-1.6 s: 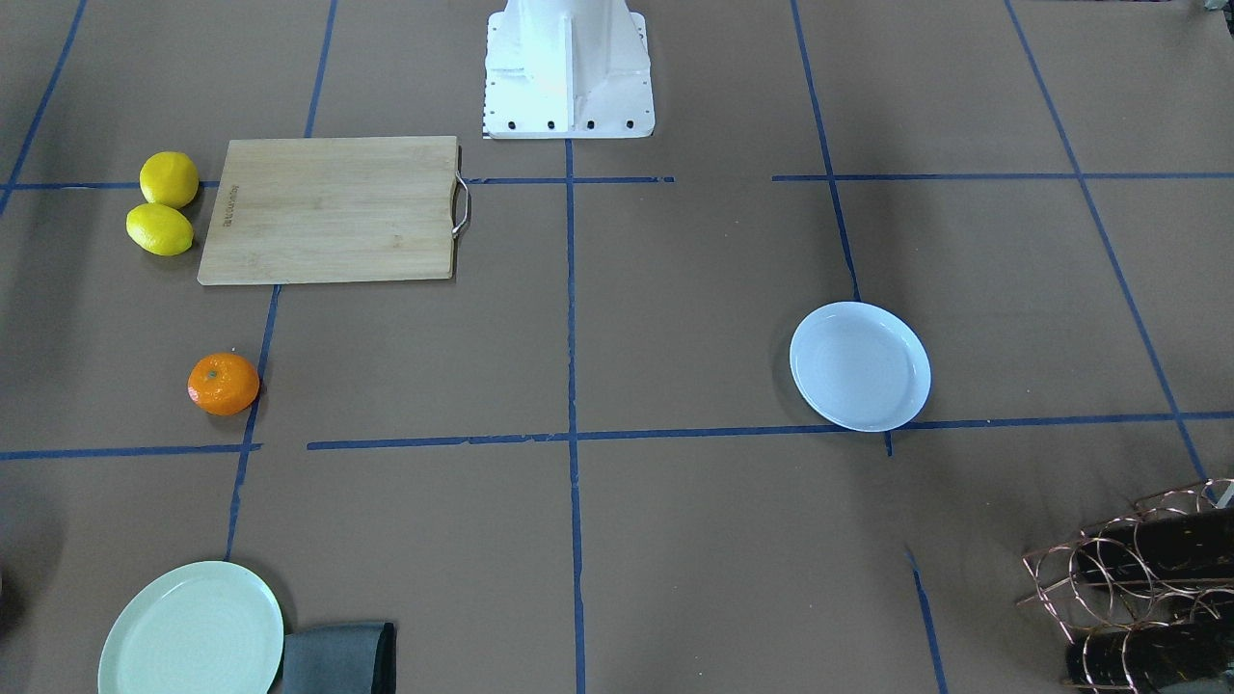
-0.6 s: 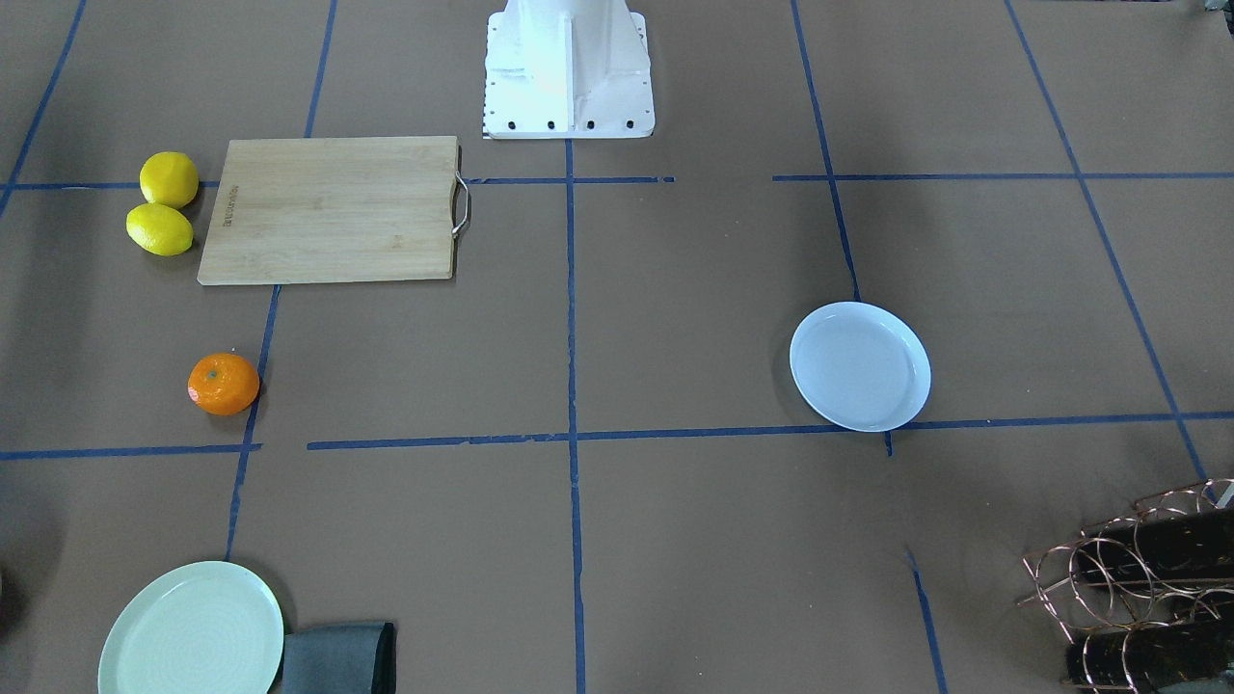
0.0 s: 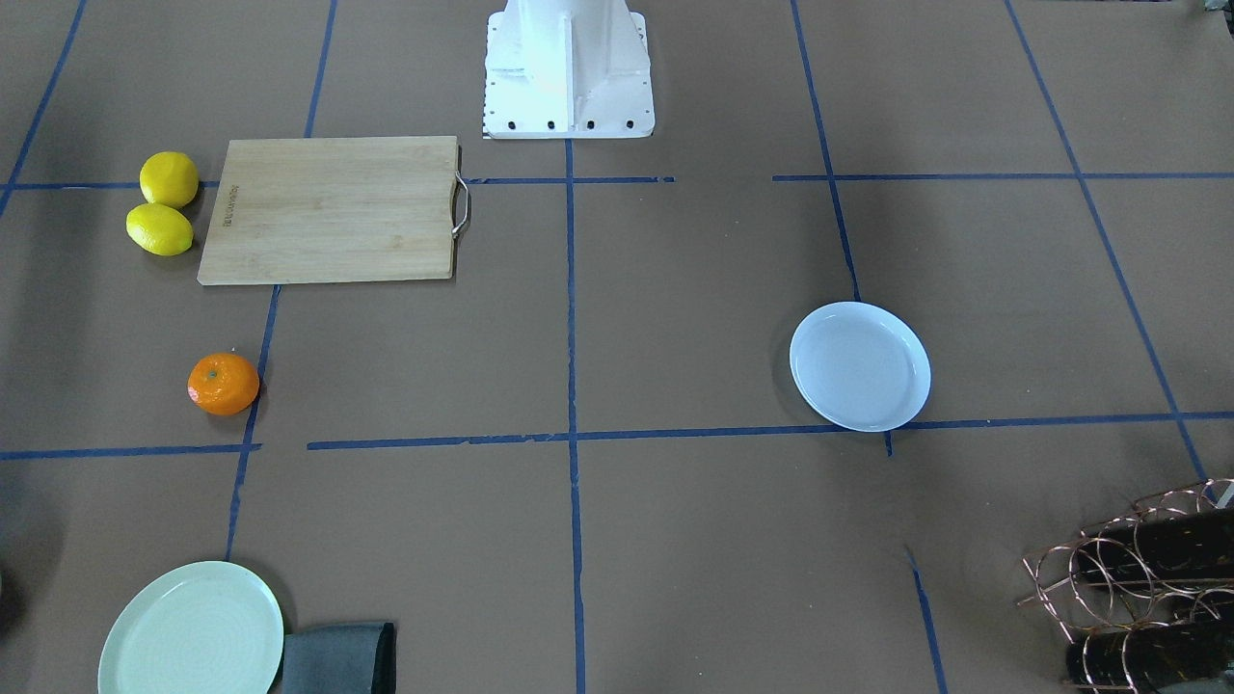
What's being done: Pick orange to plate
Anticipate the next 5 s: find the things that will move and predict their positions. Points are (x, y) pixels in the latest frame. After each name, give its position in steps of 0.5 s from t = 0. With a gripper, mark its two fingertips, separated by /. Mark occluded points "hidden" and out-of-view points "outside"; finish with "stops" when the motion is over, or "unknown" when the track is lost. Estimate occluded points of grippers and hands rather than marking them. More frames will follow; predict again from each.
pale blue plate: (860, 366) (860, 366) (860, 366) (860, 366) (860, 366) (851, 364) (815, 355) (773, 348) (701, 353) (628, 358) (569, 363)
robot's left gripper: outside outside/(1159, 262) (1072, 326)/(1007, 316) (1004, 348)/(943, 343) (966, 368)/(908, 365) (943, 375)/(904, 373) (910, 369)/(908, 369) (840, 360)/(838, 359) (712, 380)/(710, 380) (649, 376)/(647, 376) (637, 371)/(636, 371)

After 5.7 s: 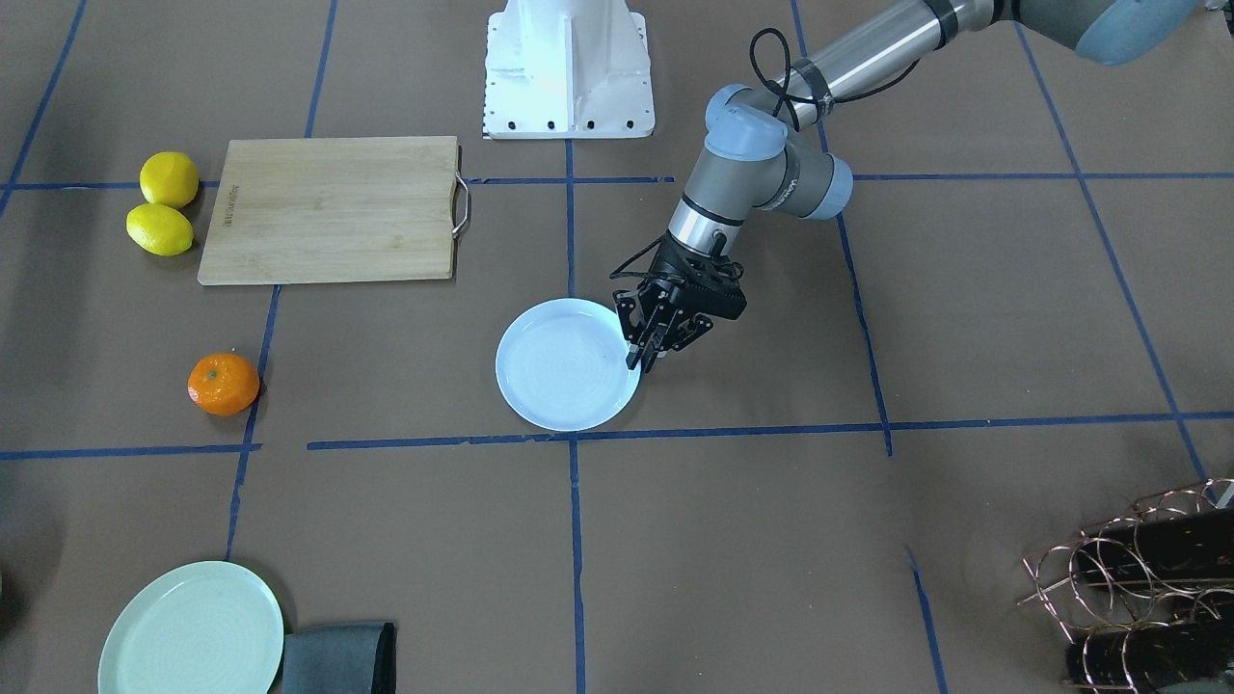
orange: (224, 384) (224, 384) (224, 384) (224, 384) (224, 384) (224, 384) (224, 384) (224, 384) (224, 384) (290, 382) (389, 379)
robot's left gripper: (640, 370)/(630, 367) (684, 369)/(632, 356) (862, 370)/(787, 344) (1230, 338)/(1139, 314) outside outside stops
robot's right gripper: outside outside outside outside outside (83, 297)/outside (239, 355)/(162, 374) (256, 372)/(181, 388) (261, 377)/(186, 391) (267, 381)/(206, 393) (384, 386)/(323, 396)

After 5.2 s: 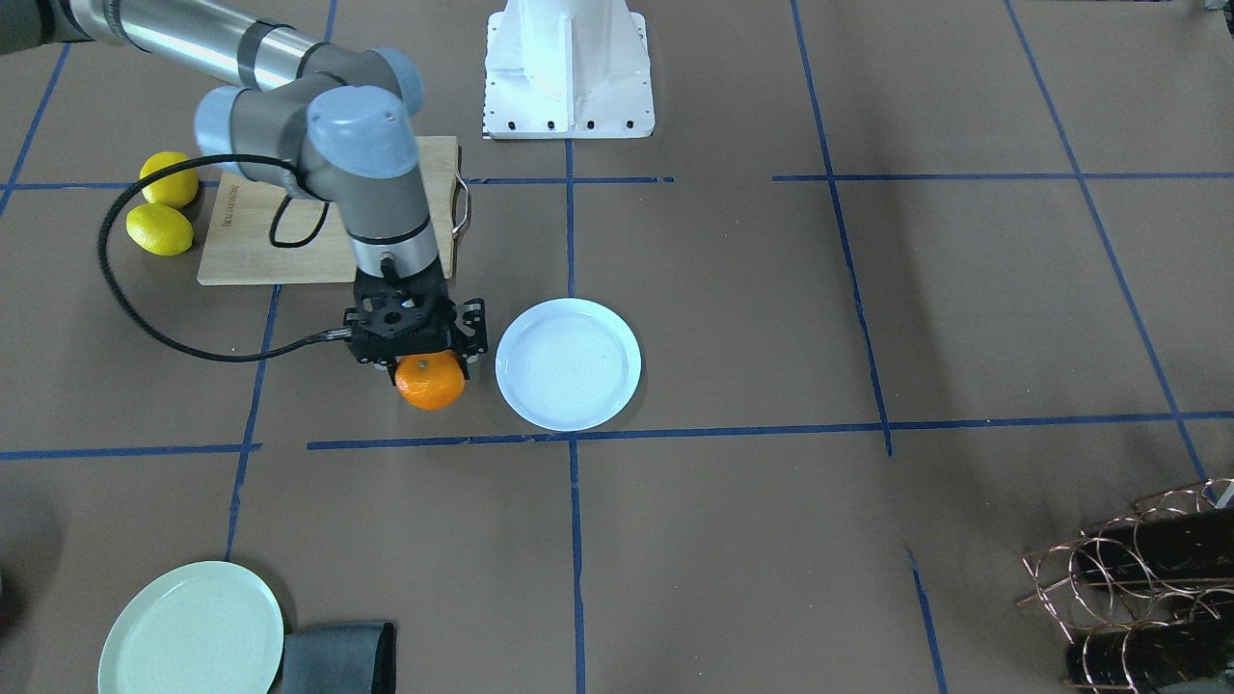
orange: (430, 378) (482, 371) (534, 365) (569, 360) stops
robot's right gripper: (463, 377)/(402, 383) (587, 368)/(530, 366) (594, 368)/(540, 364) (600, 364)/(541, 360) (586, 368)/(512, 367) (344, 390)/(252, 414) (21, 351)/outside outside outside outside outside

